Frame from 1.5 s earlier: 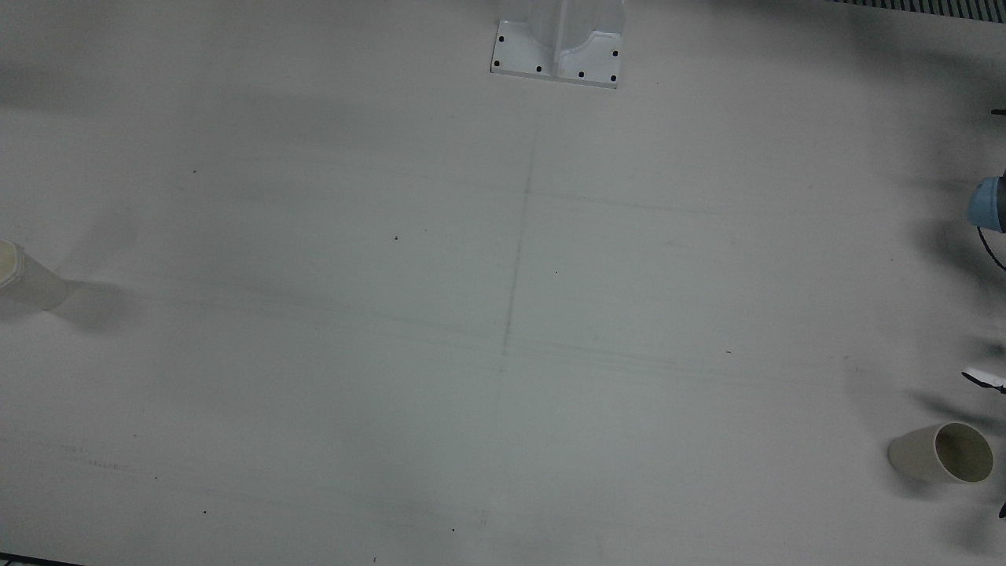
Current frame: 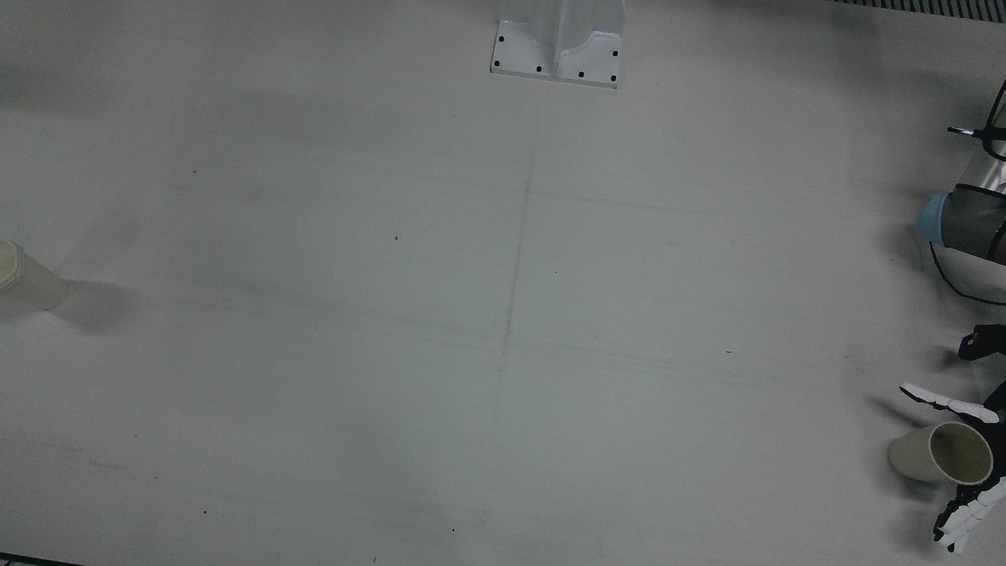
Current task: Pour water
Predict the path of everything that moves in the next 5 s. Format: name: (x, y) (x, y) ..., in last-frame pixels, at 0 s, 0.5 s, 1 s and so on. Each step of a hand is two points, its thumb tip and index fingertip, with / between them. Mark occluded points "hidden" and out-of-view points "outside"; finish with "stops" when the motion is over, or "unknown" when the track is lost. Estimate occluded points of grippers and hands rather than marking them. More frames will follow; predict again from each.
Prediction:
beige cup: (940, 453) (939, 452) (939, 451) (942, 452) (947, 453) (953, 454) (961, 433) (965, 414) (968, 397) (970, 380) (970, 380)
right robot hand: (901, 387)/(937, 536) (897, 393)/(933, 510) (894, 399)/(929, 484) (896, 408)/(931, 475) (902, 420)/(936, 476) (907, 430)/(942, 476) (920, 408)/(955, 453) (926, 388)/(964, 434) (930, 371)/(969, 417) (934, 354)/(975, 401) (934, 354)/(975, 401)

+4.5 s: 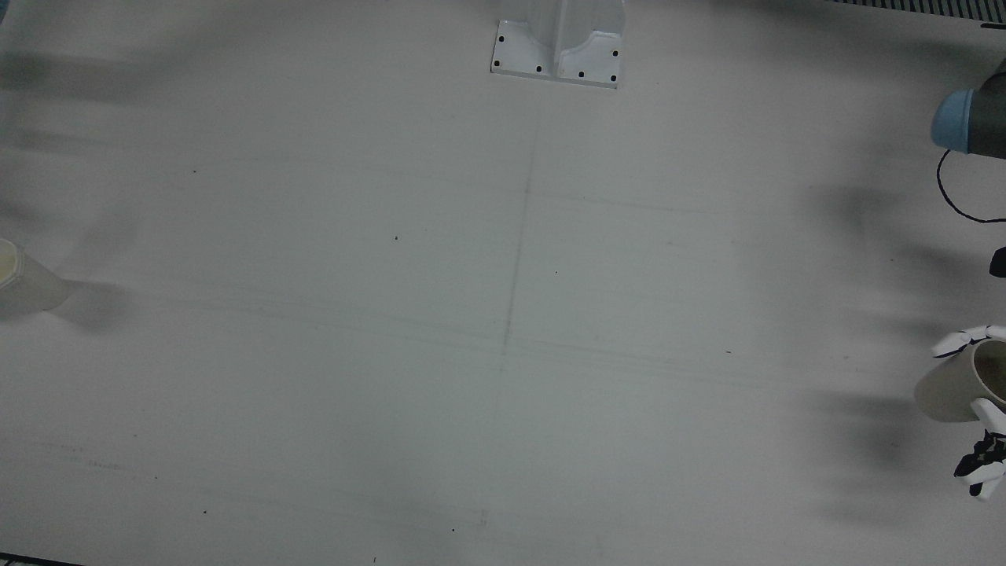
left robot hand: outside outside outside outside outside (34, 234)/(0, 323) (50, 245)/(1, 319) (63, 254)/(7, 302) (65, 259)/(22, 293) (67, 265)/(36, 285) (60, 263)/(31, 282)

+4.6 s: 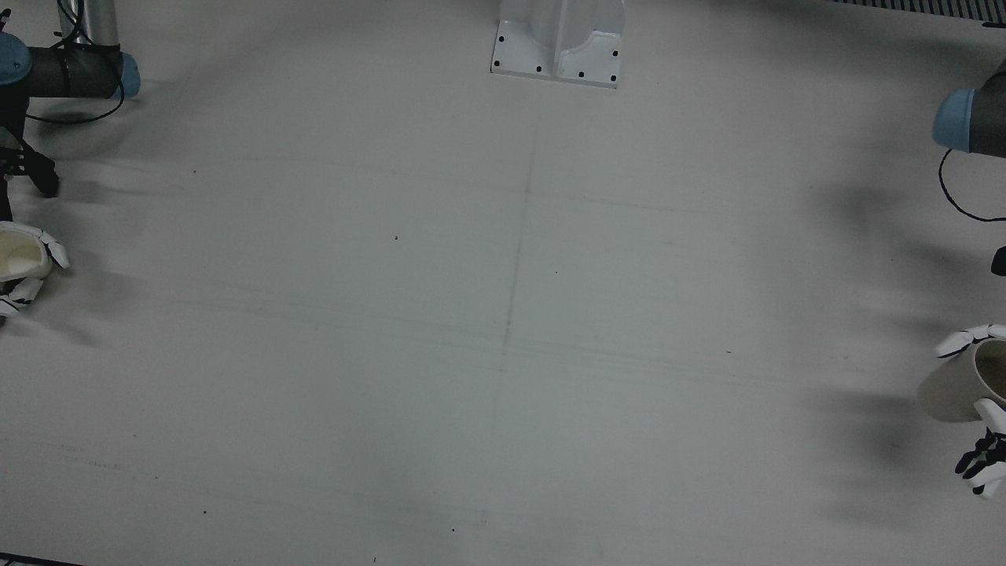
beige cup: (971, 380) (953, 379) (934, 377) (904, 372) (821, 353) (737, 333) (659, 311) (593, 292) (524, 282) (455, 272) (408, 262)
translucent white measuring cup: (17, 261) (12, 256) (7, 251) (3, 247) hidden hidden hidden hidden hidden (57, 174) (112, 171)
left robot hand: (68, 266)/(39, 283) (58, 262)/(28, 282) (49, 259)/(17, 281) (41, 256)/(8, 280) outside outside outside (13, 224)/(14, 256) (25, 185)/(51, 248) (38, 146)/(89, 240) (100, 129)/(158, 229)
right robot hand: (937, 354)/(978, 401) (914, 351)/(953, 399) (891, 348)/(928, 396) (859, 342)/(892, 391) (781, 321)/(802, 368) (702, 300)/(711, 344) (630, 279)/(628, 320) (569, 262)/(559, 301) (507, 252)/(490, 289) (445, 242)/(420, 277) (403, 231)/(371, 266)

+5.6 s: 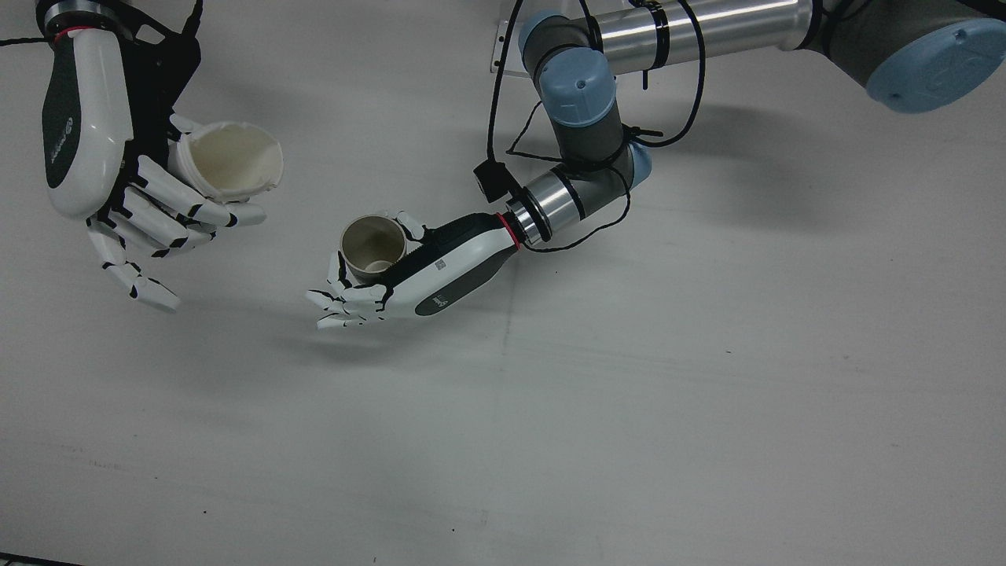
beige cup: (374, 252) (355, 241) (360, 240) (366, 243) (367, 236) (365, 224) (429, 234) (509, 250) (608, 304) (688, 347) (742, 372)
translucent white measuring cup: (225, 164) (282, 182) (295, 199) (294, 216) (257, 221) (202, 219) hidden hidden hidden hidden hidden
left robot hand: (212, 131)/(264, 215) (272, 154)/(312, 226) (286, 174)/(312, 243) (288, 194)/(308, 264) (257, 194)/(274, 278) (213, 186)/(224, 290) outside outside outside outside outside
right robot hand: (374, 217)/(336, 253) (357, 205)/(315, 244) (361, 204)/(319, 243) (368, 207)/(325, 247) (368, 199)/(325, 239) (365, 188)/(323, 226) (425, 198)/(387, 237) (501, 213)/(468, 255) (584, 268)/(568, 311) (652, 312)/(649, 356) (703, 336)/(705, 381)

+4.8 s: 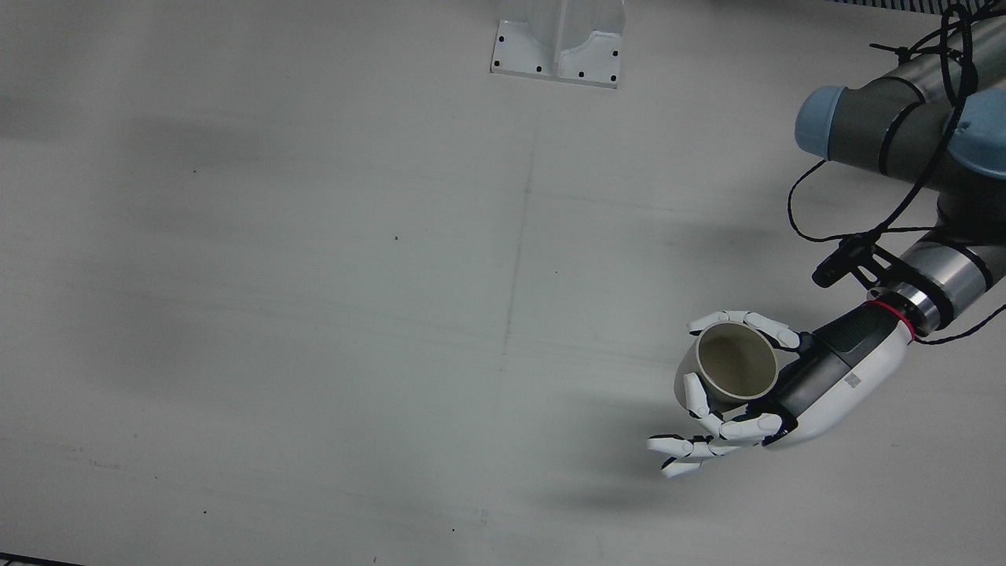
beige cup: (728, 366) (772, 383) (817, 400) (861, 417) (868, 421) (871, 423) stops
right robot hand: (689, 330)/(690, 376) (735, 349)/(739, 394) (782, 368)/(788, 412) (828, 387)/(837, 429) (835, 391)/(845, 433) (839, 395)/(849, 436) (845, 381)/(843, 445) (856, 357)/(839, 464) (894, 351)/(881, 509) (952, 355)/(943, 539) (1004, 365)/(1000, 550)

